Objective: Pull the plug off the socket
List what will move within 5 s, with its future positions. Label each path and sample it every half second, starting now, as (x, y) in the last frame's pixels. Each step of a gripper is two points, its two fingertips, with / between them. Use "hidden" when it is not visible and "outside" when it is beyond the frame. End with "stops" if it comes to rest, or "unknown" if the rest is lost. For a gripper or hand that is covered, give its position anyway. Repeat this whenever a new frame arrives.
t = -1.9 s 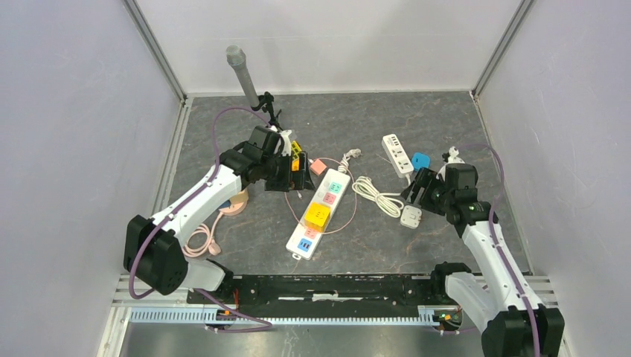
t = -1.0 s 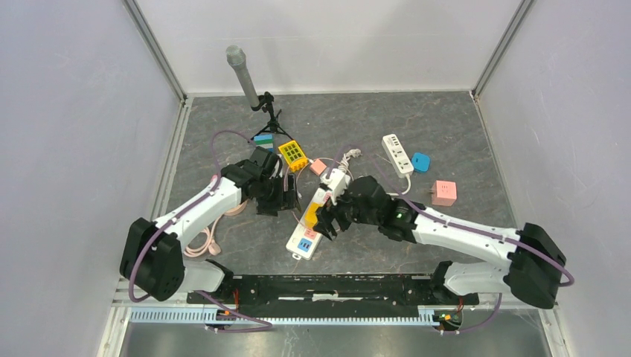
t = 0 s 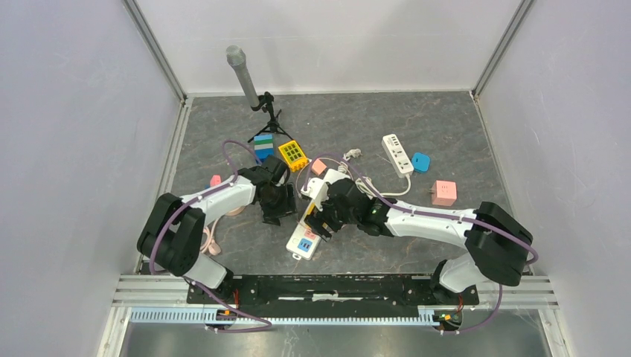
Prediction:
yellow cube adapter: (317, 215) (315, 216) (313, 217) (312, 217) (312, 217) hidden hidden hidden (310, 212) (320, 184) hidden
robot's left gripper: (281, 223)/(298, 219) (278, 232)/(293, 229) (282, 229)/(302, 224) (284, 233)/(299, 229) (287, 232)/(299, 229) (288, 233)/(299, 230) (289, 232)/(299, 230) (289, 232)/(298, 230) (289, 232)/(298, 229) (286, 223)/(298, 221) (290, 188)/(303, 186)
robot's right gripper: (312, 231)/(324, 209) (312, 227)/(322, 208) (310, 225)/(319, 208) (307, 226)/(316, 209) (307, 225)/(316, 210) (306, 226)/(316, 211) (308, 227)/(317, 211) (306, 225)/(315, 210) (306, 224)/(315, 208) (324, 180)/(339, 169) (369, 172)/(387, 170)

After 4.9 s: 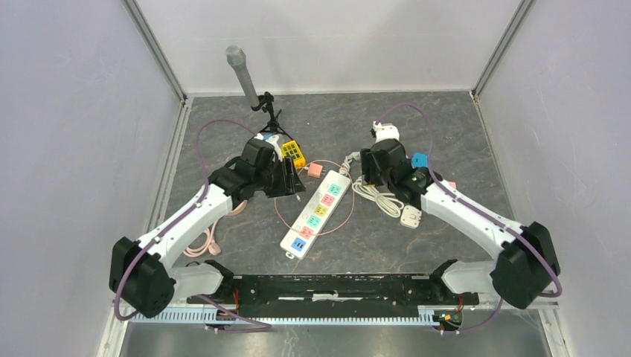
yellow cube adapter: hidden (380, 170) (377, 161) (376, 156) stops
flat pink plug: hidden hidden hidden (216, 186) (220, 186) (239, 194) (252, 200) (251, 200) (252, 201) (253, 196) (253, 190)
tan cube adapter: hidden hidden (237, 190) (237, 190) (240, 190) (259, 201) (271, 210) (271, 211) (271, 211) (272, 205) (272, 199)
dark blue cube adapter: hidden hidden (218, 196) (218, 196) (221, 196) (238, 201) (250, 206) (250, 206) (250, 207) (252, 203) (252, 199)
round pink socket: (233, 202) (233, 202) (233, 202) (233, 202) (236, 202) (253, 210) (264, 217) (264, 217) (264, 217) (265, 211) (265, 205)
robot's left gripper: (291, 190)/(305, 188) (268, 177)/(289, 174) (251, 175)/(273, 170) (223, 162)/(250, 149) (198, 189)/(217, 168) (231, 199)/(247, 181) (226, 189)/(244, 171) (230, 210)/(242, 197) (227, 208)/(240, 197) (225, 208)/(239, 196) (230, 202)/(243, 190)
robot's right gripper: (364, 172)/(383, 169) (371, 167)/(389, 165) (369, 166)/(391, 164) (351, 150)/(374, 145) (311, 187)/(329, 173) (302, 196)/(318, 182) (269, 178)/(287, 172) (252, 199)/(265, 202) (249, 201)/(260, 205) (253, 198)/(255, 199) (256, 191)/(258, 191)

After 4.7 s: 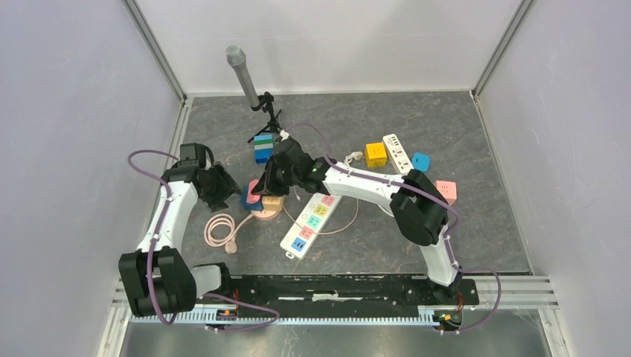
flat pink plug: (253, 191) (253, 190) (253, 188) (252, 187) (252, 186) (251, 184) (253, 177) (293, 195) (333, 213) (367, 229) (362, 238)
robot's left gripper: (227, 205)/(241, 193) (233, 201)/(244, 191) (233, 203)/(243, 195) (239, 203)/(245, 198) (239, 203)/(244, 199) (240, 202)/(244, 198) (239, 202)/(244, 198) (228, 193)/(244, 180) (217, 191)/(237, 172) (215, 193)/(235, 173) (232, 200)/(250, 181)
robot's right gripper: (256, 191)/(258, 192) (253, 188)/(264, 188) (248, 185)/(257, 186) (254, 188)/(254, 188) (254, 188)/(255, 189) (252, 184)/(253, 185) (255, 172)/(257, 173) (313, 176)/(315, 175) (365, 230)/(367, 229) (358, 224)/(378, 213) (314, 194)/(331, 179)

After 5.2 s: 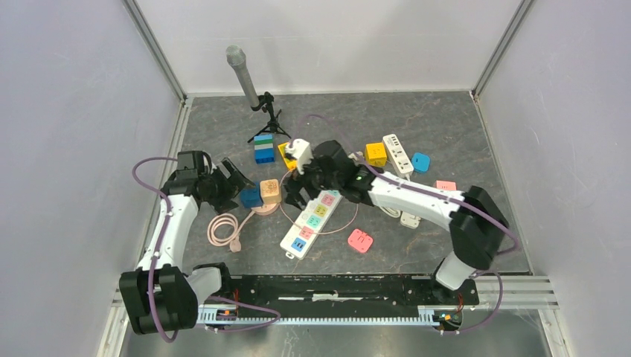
robot's left gripper: (237, 203)/(254, 186) (238, 209)/(252, 195) (237, 208)/(251, 195) (235, 207)/(251, 193) (232, 205)/(249, 191) (233, 211)/(247, 199) (236, 209)/(249, 197) stops
robot's right gripper: (286, 199)/(300, 178) (271, 190)/(276, 164) (267, 201)/(265, 176) (271, 201)/(271, 184) (266, 208)/(271, 192) (265, 216)/(273, 195) (265, 213)/(270, 197) (265, 213)/(270, 197) (264, 210)/(270, 195) stops

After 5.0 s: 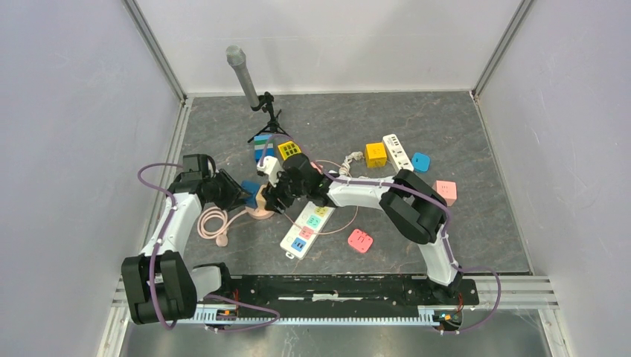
tan cube adapter: (266, 198) (266, 197) (267, 195) (266, 197) hidden (268, 195) (267, 194) (273, 191) (328, 173) (366, 203) (370, 209)
robot's left gripper: (245, 202)/(250, 196) (245, 200)/(250, 194) (245, 197)/(251, 192) (246, 197)/(252, 191) (248, 196)/(253, 190) (249, 196)/(255, 190) (250, 196)/(255, 191) (248, 195)/(256, 189) (246, 178)/(265, 164) (237, 182)/(260, 169) (237, 187)/(260, 174)
robot's right gripper: (266, 206)/(272, 192) (266, 204)/(273, 191) (265, 204)/(272, 191) (265, 203)/(273, 190) (266, 203)/(274, 189) (268, 203)/(276, 189) (268, 197)/(276, 184) (275, 197)/(284, 184) (324, 180)/(338, 170) (365, 213)/(382, 207) (364, 217)/(385, 207)

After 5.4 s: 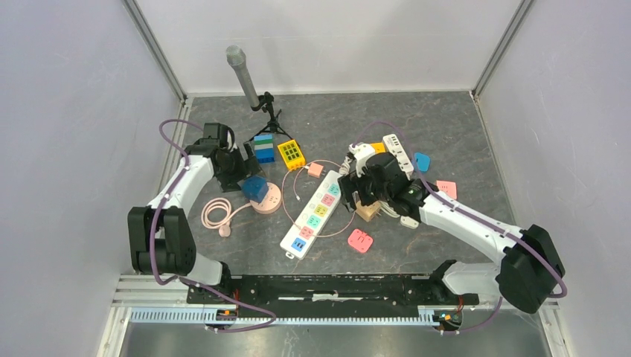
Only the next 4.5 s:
robot's left gripper: (241, 187)/(264, 175) (247, 190)/(268, 179) (243, 197)/(261, 184) (240, 189)/(264, 179) (244, 192)/(265, 187) (241, 190)/(259, 184) (243, 194)/(262, 188) stops
robot's right gripper: (341, 200)/(363, 186) (310, 202)/(321, 196) (282, 201)/(289, 199) (280, 199)/(287, 198) (275, 190)/(278, 189) (274, 190)/(283, 187) (273, 193)/(281, 191) stops

